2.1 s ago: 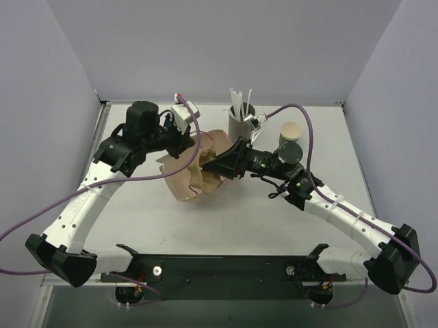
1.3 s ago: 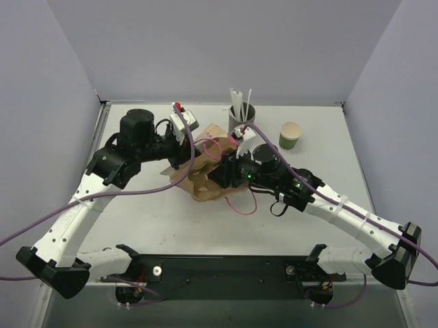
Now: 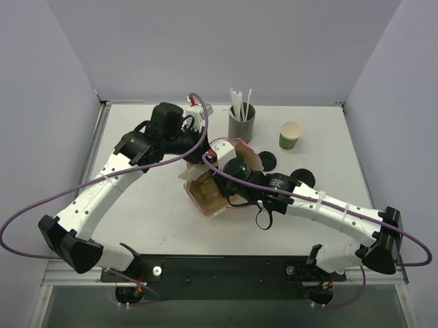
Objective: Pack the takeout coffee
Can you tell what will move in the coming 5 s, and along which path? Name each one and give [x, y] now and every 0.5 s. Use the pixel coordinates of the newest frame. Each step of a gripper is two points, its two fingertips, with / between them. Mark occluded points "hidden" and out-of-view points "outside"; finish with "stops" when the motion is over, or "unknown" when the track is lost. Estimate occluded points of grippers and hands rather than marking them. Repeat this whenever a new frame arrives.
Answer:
pink and tan paper bag: [220, 178] [218, 185] [216, 190] stops
brown pulp cup carrier: [217, 188] [215, 191] [214, 194] [215, 196] [215, 197] [215, 198] [216, 199] stops
robot's left gripper: [216, 159]/[216, 159] [208, 164]/[213, 166] [197, 158]/[206, 161] [191, 163]/[199, 169] [196, 169]/[196, 169] [188, 166]/[188, 166] [188, 163]/[188, 163] [193, 161]/[193, 161] stops
robot's right gripper: [217, 180]/[225, 175] [216, 191]/[223, 185] [215, 190]/[223, 184] [216, 194]/[223, 188] [216, 194]/[223, 189] [214, 197]/[221, 191] [215, 197]/[222, 192] stops

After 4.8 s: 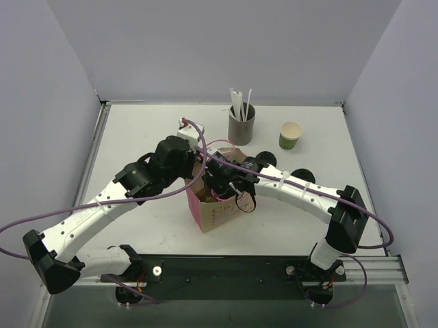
pink and tan paper bag: [218, 191] [218, 191] [218, 191] [218, 191] [219, 189] [220, 186] [222, 183] [224, 179] [223, 176] [222, 176] [213, 170]
brown pulp cup carrier: [218, 201] [218, 201] [218, 201] [218, 201] [218, 199] [219, 196] [221, 192] [222, 188] [222, 186] [220, 185] [211, 178]
robot's left gripper: [193, 161]/[193, 161] [193, 161]/[193, 161] [195, 162]/[195, 162] [196, 163]/[196, 163] [197, 163]/[197, 163] [199, 161]/[199, 161] [200, 160]/[200, 160] [206, 157]/[206, 157] [206, 161]/[206, 161] [202, 161]/[202, 161] [189, 159]/[189, 159]
robot's right gripper: [217, 197]/[225, 192] [217, 197]/[225, 192] [218, 197]/[225, 192] [216, 199]/[229, 189] [217, 198]/[231, 188] [219, 197]/[233, 187] [221, 195]/[235, 185] [220, 179]/[235, 169] [224, 152]/[243, 145] [260, 143]/[281, 143] [280, 168]/[299, 173]

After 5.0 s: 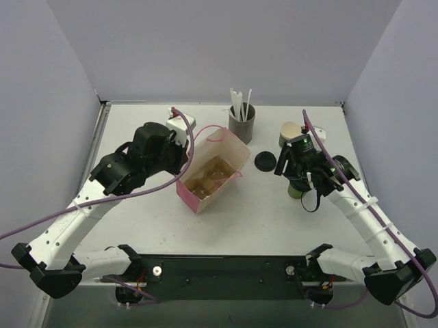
pink and tan paper bag: [213, 169] [193, 156] [171, 144] [163, 141] [161, 141] [163, 144] [179, 152] [197, 156] [210, 156] stops
brown pulp cup carrier: [210, 178] [189, 163] [167, 149] [160, 147] [159, 149] [159, 152] [176, 160] [194, 162] [207, 162] stops
brown pulp cup carrier: hidden [216, 156] [213, 156] [202, 151] [196, 138] [198, 134] stops
robot's left gripper: [187, 158]/[187, 158] [169, 150]/[169, 150] [148, 141]/[148, 141] [140, 140]/[140, 140] [136, 141]/[136, 141] [137, 145]/[137, 145] [155, 147]/[155, 147] [177, 151]/[177, 151] [189, 146]/[189, 146] stops
robot's right gripper: [279, 169]/[298, 174] [261, 171]/[277, 175] [229, 175]/[234, 176] [209, 164]/[214, 165] [199, 147]/[206, 148] [208, 154]/[216, 155] [252, 161]/[262, 164] [298, 175]/[318, 182] [293, 177]/[318, 183] [292, 178]/[317, 184] [291, 175]/[315, 181]

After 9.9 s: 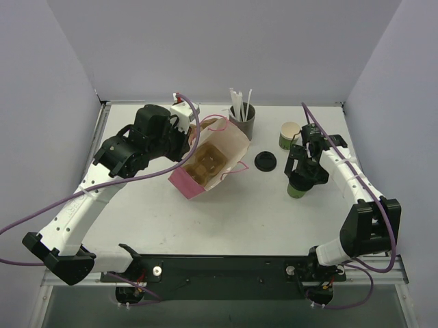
pink and tan paper bag: [209, 158] [210, 158] [210, 159] [209, 159] [209, 159] [209, 159] [209, 159] [212, 163] [223, 172] [236, 173] [244, 175]
brown pulp cup carrier: [206, 164] [206, 164] [206, 165] [207, 166] [205, 165] [205, 165] [205, 165] [209, 169] [218, 178] [232, 179] [240, 183]
green cup with black lid: [300, 184] [300, 184] [300, 184] [301, 183] [301, 182] [301, 182] [302, 173] [299, 151] [289, 146] [265, 157] [248, 173]
robot's left gripper: [189, 148]/[189, 148] [189, 148]/[189, 148] [189, 148]/[189, 148] [189, 149]/[189, 149] [189, 149]/[189, 149] [188, 149]/[188, 149] [188, 149]/[188, 149] [193, 152]/[193, 152] [205, 160]/[205, 160] [222, 160]/[222, 160] [233, 160]/[233, 160]
robot's right gripper: [290, 177]/[314, 183] [289, 178]/[316, 184] [290, 180]/[316, 186] [290, 179]/[316, 186] [290, 181]/[315, 187] [290, 182]/[313, 188] [291, 174]/[314, 180] [290, 150]/[315, 158] [282, 146]/[306, 152] [257, 158]/[279, 160] [240, 177]/[264, 176]

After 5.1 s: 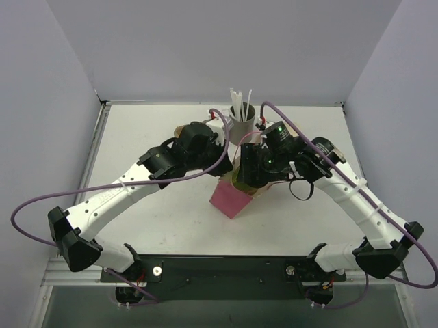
robot's left gripper: [232, 167]/[232, 167] [235, 166]/[235, 166] [240, 165]/[240, 165] [234, 168]/[234, 168] [228, 170]/[228, 170] [228, 169]/[228, 169] [224, 170]/[224, 170] [215, 165]/[226, 166] [213, 158]/[225, 162] [216, 160]/[228, 164] [220, 154]/[230, 157]
robot's right gripper: [239, 179]/[263, 178] [237, 177]/[262, 176] [242, 173]/[268, 173] [239, 180]/[263, 180] [234, 183]/[258, 184] [230, 186]/[252, 186] [228, 186]/[251, 186] [229, 188]/[252, 187] stops

